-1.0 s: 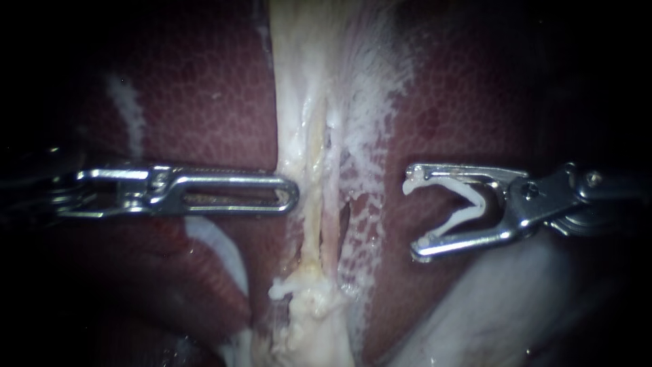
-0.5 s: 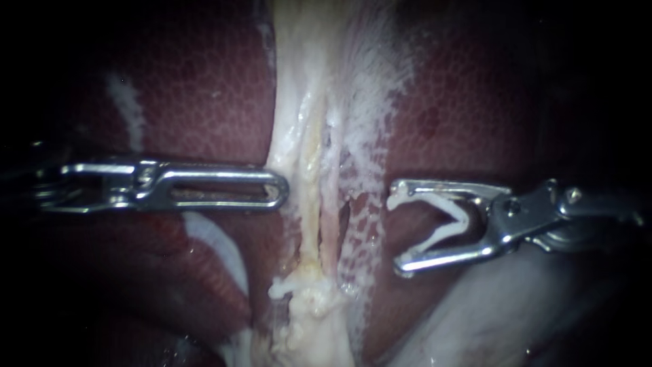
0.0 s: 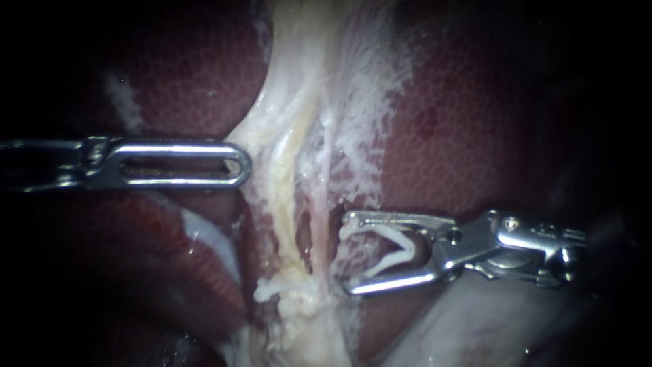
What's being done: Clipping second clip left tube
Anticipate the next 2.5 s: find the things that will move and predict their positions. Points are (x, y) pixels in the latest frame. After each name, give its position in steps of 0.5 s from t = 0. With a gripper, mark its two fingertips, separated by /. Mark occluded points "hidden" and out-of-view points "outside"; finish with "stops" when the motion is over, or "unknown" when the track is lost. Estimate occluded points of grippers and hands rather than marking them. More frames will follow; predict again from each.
white surgical clip: (378, 253) (340, 271) (307, 274) (282, 284) (275, 287) (271, 274)
right gripper: (343, 218)/(347, 290) (307, 239)/(309, 305) (280, 244)/(274, 308) (253, 258)/(249, 321) (244, 261)/(243, 323) (239, 265)/(238, 289)

